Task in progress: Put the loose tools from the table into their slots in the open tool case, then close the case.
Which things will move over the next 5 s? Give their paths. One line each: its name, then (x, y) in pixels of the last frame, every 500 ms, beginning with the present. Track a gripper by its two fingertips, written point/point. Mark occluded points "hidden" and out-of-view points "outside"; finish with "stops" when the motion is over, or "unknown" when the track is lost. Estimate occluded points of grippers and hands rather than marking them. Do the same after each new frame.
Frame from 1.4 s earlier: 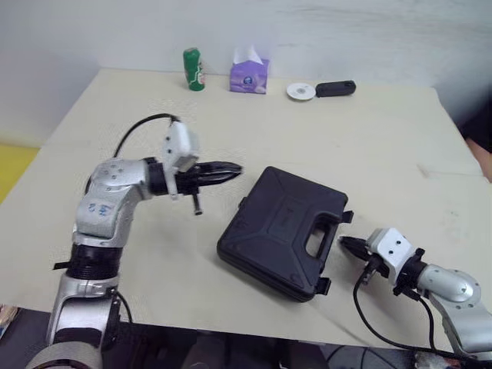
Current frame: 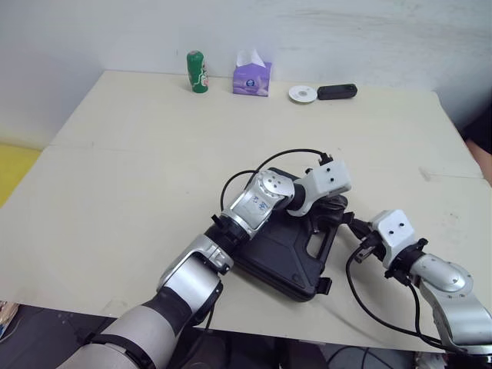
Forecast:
black tool case latch: (348, 218) (343, 216) (338, 213) (335, 211) (336, 211) (337, 212) (337, 211) (336, 209) (339, 211) (339, 213) (335, 213)
black tool case latch: (324, 286) (320, 284) (318, 283) (317, 283) (317, 285) (318, 286) (318, 286) (317, 284) (319, 285) (316, 283) (312, 282)
left gripper: (347, 201)/(344, 205) (338, 197)/(336, 201) (334, 196)/(331, 200) (330, 197)/(328, 201) (328, 202)/(326, 205) (326, 207)/(325, 210) (321, 223)/(319, 226) (310, 255)/(308, 260) (307, 268)/(306, 271) stops
right gripper: (346, 222)/(348, 218) (344, 219)/(346, 215) (339, 215)/(342, 211) (336, 215)/(339, 211) (342, 215)/(344, 211) (347, 215)/(350, 211) (353, 234)/(355, 230) (358, 281)/(361, 278) (324, 289)/(325, 284) (316, 290)/(318, 286) (313, 286)/(315, 282)

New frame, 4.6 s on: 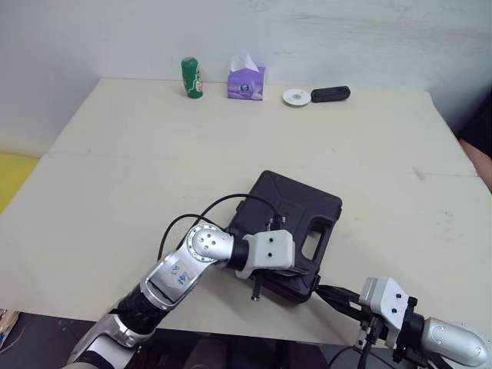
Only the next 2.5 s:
black tool case latch: (339, 214) (334, 213) (329, 214) (332, 213) (336, 211) (341, 209)
left gripper: (309, 270)/(307, 274) (310, 266)/(308, 270) (308, 266)/(307, 270) (293, 250)/(292, 254) (247, 221)/(254, 235) (181, 184)/(200, 213)
right gripper: (314, 290)/(317, 286) (312, 285)/(314, 281) (309, 283)/(311, 278) (324, 279)/(326, 274) (350, 261)/(354, 249) (384, 232)/(393, 211)

